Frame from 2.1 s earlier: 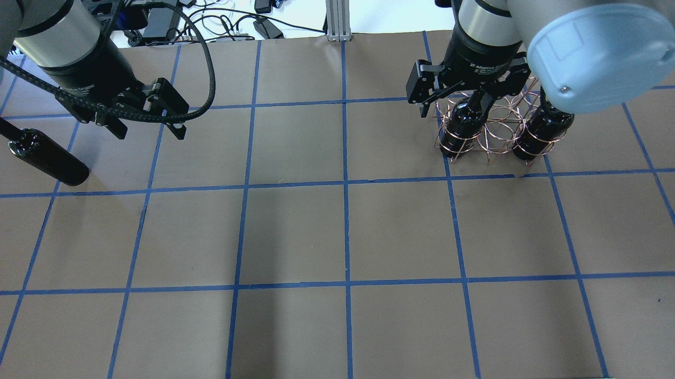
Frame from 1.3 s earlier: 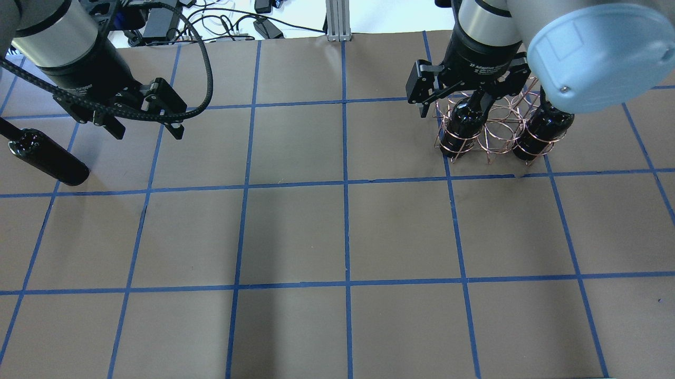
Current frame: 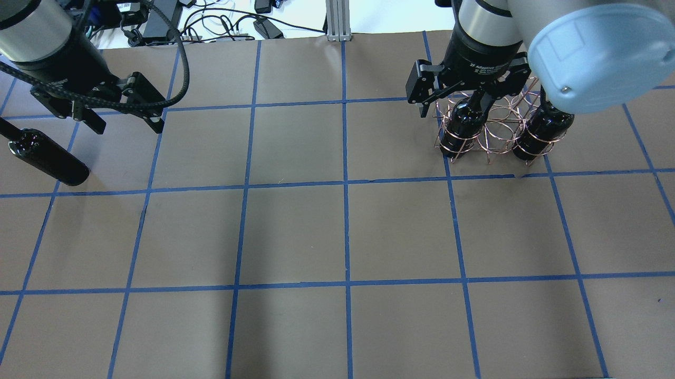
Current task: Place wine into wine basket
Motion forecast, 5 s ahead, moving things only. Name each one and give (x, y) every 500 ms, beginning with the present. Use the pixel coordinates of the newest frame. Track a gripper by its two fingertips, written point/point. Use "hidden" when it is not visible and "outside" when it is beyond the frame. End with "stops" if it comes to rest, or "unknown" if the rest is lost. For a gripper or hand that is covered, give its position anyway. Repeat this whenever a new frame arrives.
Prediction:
robot's left gripper: (105, 130)/(159, 130) (28, 114)/(86, 114) outside/(31, 98) outside outside/(6, 81) outside/(5, 81) outside/(2, 99) outside/(10, 114) outside/(18, 122) outside/(17, 124) outside/(14, 124)
robot's right gripper: (424, 112)/(481, 108) (424, 112)/(480, 109) (424, 112)/(480, 109) (424, 112)/(480, 109) (425, 101)/(482, 98) (452, 73)/(510, 74) (463, 72)/(522, 75) (463, 78)/(522, 80) stops

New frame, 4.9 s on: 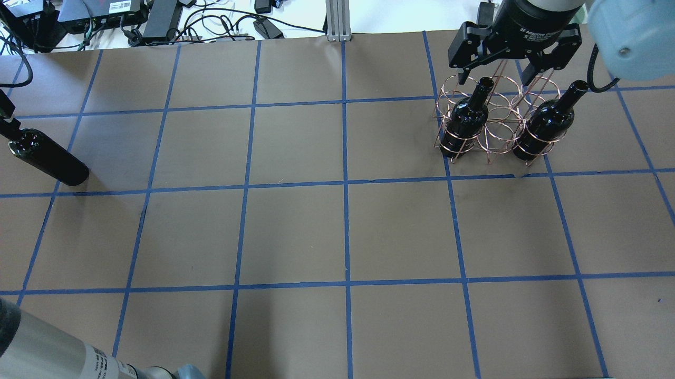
dark wine bottle: (44, 154) (44, 153) (55, 144) (99, 133) (160, 149) (221, 164) (258, 189) (277, 217) (280, 227) stops
robot's left gripper: outside/(15, 124) outside/(10, 124) (0, 112)/(15, 113) (53, 100)/(69, 99) (123, 103)/(140, 101) (195, 130)/(213, 128) (240, 167)/(257, 166) (256, 191)/(273, 190) (258, 200)/(275, 200) (259, 204)/(280, 203) (238, 167)/(289, 165)

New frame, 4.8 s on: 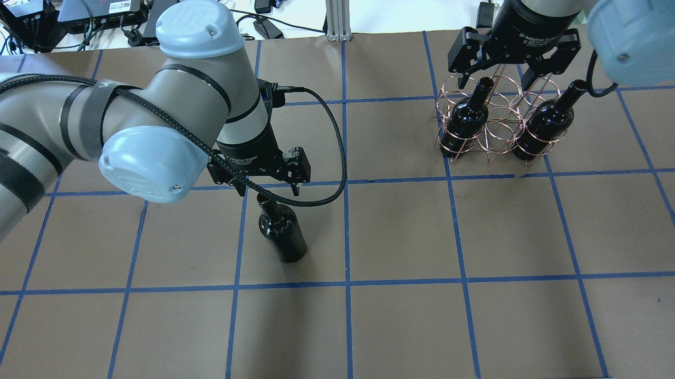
dark wine bottle: (282, 231) (282, 231) (282, 231) (282, 231) (282, 231) (282, 231) (282, 231) (315, 208) (357, 180) (411, 152) (489, 125)
robot's left gripper: (247, 192)/(291, 192) (204, 125)/(257, 119) (114, 98)/(168, 90) (76, 101)/(131, 98) (62, 103)/(118, 105) (59, 105)/(114, 106) (61, 107)/(116, 107) (61, 108)/(116, 109) (73, 112)/(128, 113) (125, 114)/(181, 114) (157, 121)/(212, 122)
robot's right gripper: (462, 83)/(521, 85) (460, 83)/(519, 85) (397, 102)/(455, 106) (317, 153)/(373, 157) (269, 192)/(320, 199) (254, 206)/(301, 212) (260, 211)/(298, 214) (271, 208)/(288, 210) (313, 168)/(330, 169) (413, 120)/(432, 121) (504, 88)/(524, 88)

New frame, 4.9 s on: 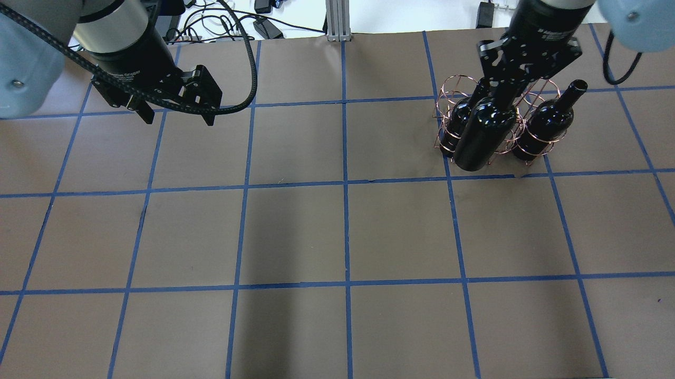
dark wine bottle: (486, 128) (507, 103) (522, 86) (523, 91) (520, 96) (511, 109) (507, 120) stops
robot's right gripper: (495, 92)/(515, 92) (533, 59)/(553, 57) (533, 46)/(551, 43) (538, 53)/(556, 50) (534, 58)/(551, 54) (522, 72)/(537, 69) (518, 77)/(536, 73) (522, 59)/(572, 48) (514, 64)/(576, 63) (467, 86)/(528, 87) (461, 93)/(519, 92)

